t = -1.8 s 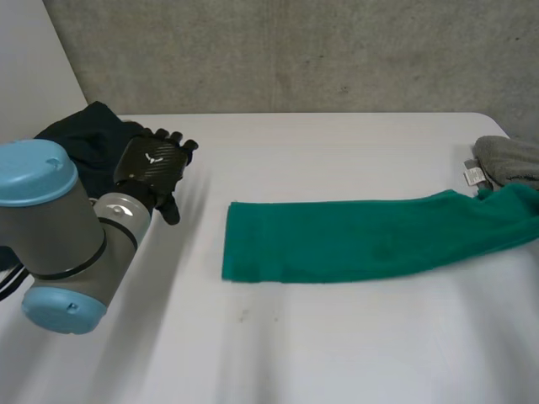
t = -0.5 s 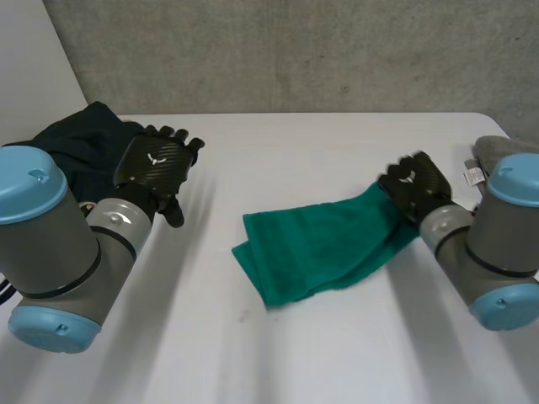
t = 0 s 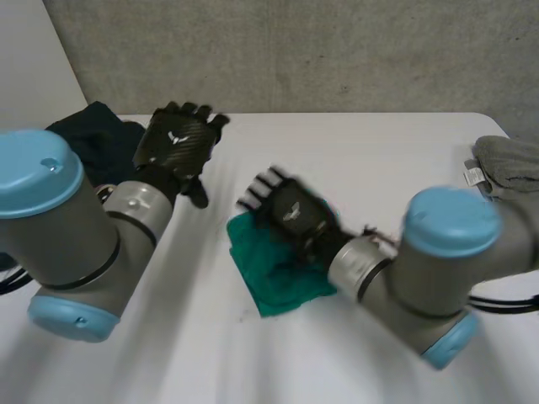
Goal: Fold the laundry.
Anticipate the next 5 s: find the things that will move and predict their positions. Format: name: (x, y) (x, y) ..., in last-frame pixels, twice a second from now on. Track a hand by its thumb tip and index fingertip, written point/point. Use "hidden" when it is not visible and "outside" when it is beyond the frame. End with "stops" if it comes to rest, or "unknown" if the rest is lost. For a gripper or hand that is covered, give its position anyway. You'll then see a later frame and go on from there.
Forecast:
green towel: (291, 256) (294, 256) (294, 255) (292, 255) (291, 245) (324, 183) (432, 171) (518, 162) stops
black shorts: (74, 174) (74, 174) (74, 174) (74, 174) (74, 174) (74, 174) (74, 174) (74, 174) (74, 174) (74, 174) (184, 183)
left robot hand: (202, 204)/(226, 120) (270, 284)/(277, 210) (272, 223)/(297, 140) (310, 229)/(374, 138) (307, 223)/(370, 138) (294, 203)/(351, 119) (297, 194)/(355, 106) (281, 186)/(337, 99) (189, 179)/(226, 116) (97, 171)/(116, 134) (194, 174)/(208, 140)
right robot hand: (295, 259)/(240, 204) (328, 268)/(302, 201) (338, 269)/(302, 203) (314, 303)/(276, 237) (307, 264)/(280, 223) (335, 197)/(313, 160) outside outside outside (390, 234)/(347, 163) (415, 224)/(378, 151)

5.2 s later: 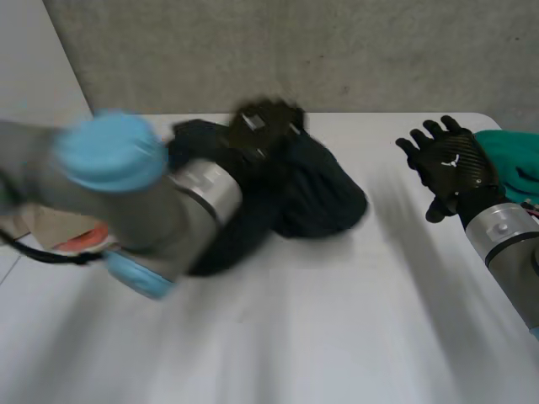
black shorts: (257, 189) (268, 214) (276, 201) (296, 168) (291, 99) (280, 148) (281, 245) (285, 290) (284, 295) (280, 290) (284, 281)
left robot hand: (282, 178)/(299, 139) (205, 223)/(233, 147) (193, 226)/(207, 192) (163, 133)/(173, 114) (163, 64)/(174, 45) (171, 184)/(185, 164) (210, 264)/(226, 245) (249, 219)/(266, 201) (230, 207)/(245, 188) (183, 240)/(200, 212) (193, 346)/(215, 310)
right robot hand: (431, 217)/(399, 142) (419, 246)/(399, 170) (392, 224)/(372, 175) (442, 105)/(419, 76) (406, 69)/(390, 44) (387, 175)/(369, 151) (382, 291)/(360, 269) (394, 329)/(372, 308) (396, 333)/(374, 312) (394, 318)/(371, 295) (394, 290)/(371, 264)

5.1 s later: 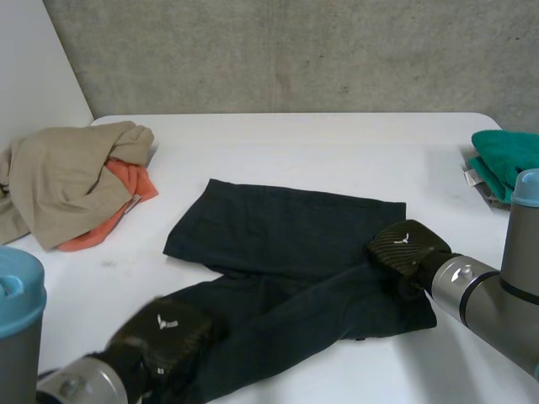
black shorts: (285, 279) (280, 295) (289, 269) (298, 244) (305, 233) (309, 244) (311, 248) (312, 250) (313, 241) (312, 213) (435, 152)
left robot hand: (198, 370)/(221, 332) (195, 402)/(211, 402) (209, 325)/(226, 297) (223, 245)/(242, 192) (226, 197)/(246, 123) (213, 196)/(233, 110) (237, 191)/(265, 102) (269, 185)/(309, 97) (297, 189)/(348, 104) (318, 209)/(380, 130) (318, 188)/(384, 94)
right robot hand: (394, 284)/(371, 257) (408, 337)/(384, 311) (402, 314)/(379, 282) (395, 291)/(375, 253) (356, 276)/(337, 238) (268, 270)/(250, 244) (287, 273)/(266, 233) (334, 277)/(307, 216) (358, 266)/(331, 201) (347, 231)/(328, 189) outside

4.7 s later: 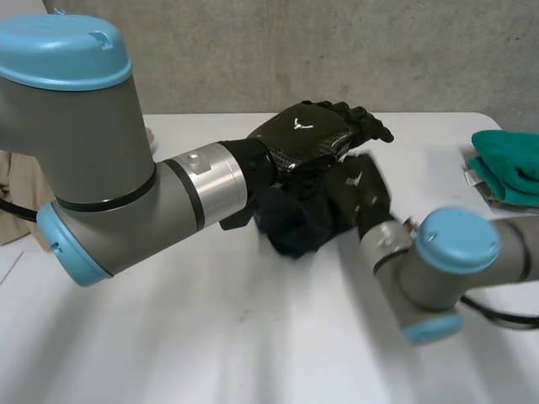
green towel: (517, 166) (516, 170) (515, 178) stops
black shorts: (312, 204) (493, 128) (503, 150) stops
khaki shorts: (69, 180) (69, 180) (69, 180) hidden hidden (69, 168) (250, 253) (269, 257) (269, 251) (335, 132) (289, 229)
left robot hand: (324, 215)/(390, 139) (315, 176)/(381, 73) (323, 186)/(390, 84) (350, 158)/(423, 29) (241, 142)/(292, 47) (80, 131)/(96, 93) (291, 198)/(314, 143) (292, 280)/(330, 198) (324, 269)/(353, 218) outside (184, 166)/(190, 105)
right robot hand: (344, 221)/(327, 185) outside outside outside outside (396, 256)/(352, 186) (438, 229)/(406, 154) (413, 250)/(371, 185) (385, 228)/(361, 199) outside (348, 149)/(328, 87)

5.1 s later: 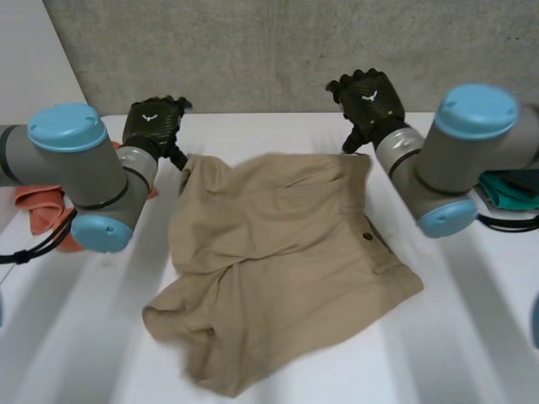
khaki shorts: (274, 261) (269, 268) (267, 266) (271, 265) (288, 265) (301, 243) (298, 241) (296, 241) (296, 246) (296, 251) (296, 252)
left robot hand: (184, 166)/(190, 105) (178, 238)/(193, 161) (207, 385)/(233, 324) (207, 344)/(223, 307) (198, 267)/(215, 228) (205, 188)/(222, 148) (217, 192)/(239, 123) (212, 221)/(235, 142) (201, 196)/(219, 110) (189, 171)/(204, 77) (263, 224)/(280, 144)
right robot hand: (348, 149)/(328, 87) (383, 204)/(352, 137) (408, 301)/(371, 261) (399, 276)/(376, 250) (411, 254)/(389, 228) (409, 214)/(386, 178) (406, 215)/(380, 154) (397, 269)/(370, 223) (343, 273)/(294, 226) (289, 277)/(217, 228) (347, 239)/(313, 172)

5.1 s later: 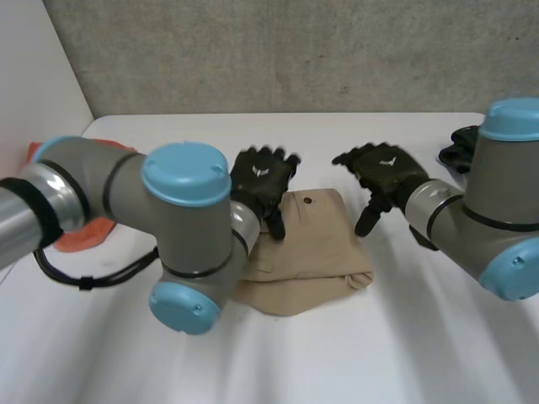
green towel: hidden hidden (515, 178) hidden hidden (511, 186) stops
black shorts: (502, 151) (502, 151) (502, 151) (502, 151) (499, 156) (495, 163) stops
khaki shorts: (296, 252) (296, 255) (296, 255) (310, 212) (399, 161) (515, 136) stops
orange towel: (84, 191) (84, 191) (84, 191) (84, 191) hidden hidden (84, 191) hidden (84, 191) (86, 191) (102, 185)
left robot hand: (279, 236)/(296, 159) (251, 279)/(268, 208) (293, 215)/(338, 126) (306, 202)/(369, 111) (297, 169)/(357, 68) (299, 151)/(355, 38) (322, 165)/(387, 51) (298, 151)/(361, 27) (59, 179)/(85, 114) (67, 175)/(81, 142) (85, 168)/(99, 136)
right robot hand: (360, 231)/(335, 161) (352, 269)/(322, 206) (347, 270)/(312, 198) (340, 227)/(316, 173) outside outside outside outside (383, 219)/(330, 152) (393, 257)/(341, 191) (401, 254)/(353, 187)

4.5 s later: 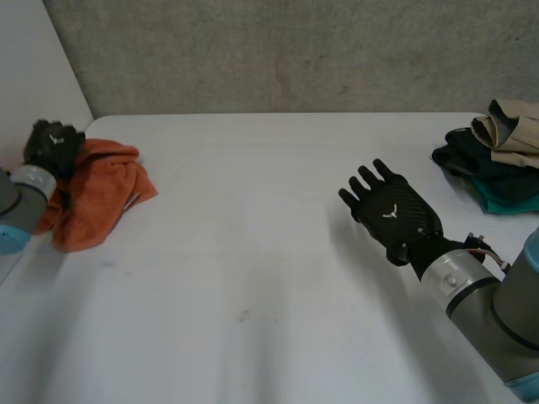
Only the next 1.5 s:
orange towel: (86, 191) (102, 185) (118, 179) (135, 173)
left robot hand: (67, 175)/(82, 143) (86, 168)/(99, 136) (104, 160)/(117, 129) (122, 153)/(135, 122)
right robot hand: (393, 258)/(341, 193) (401, 254)/(354, 187) (410, 249)/(366, 181) (418, 245)/(379, 175)

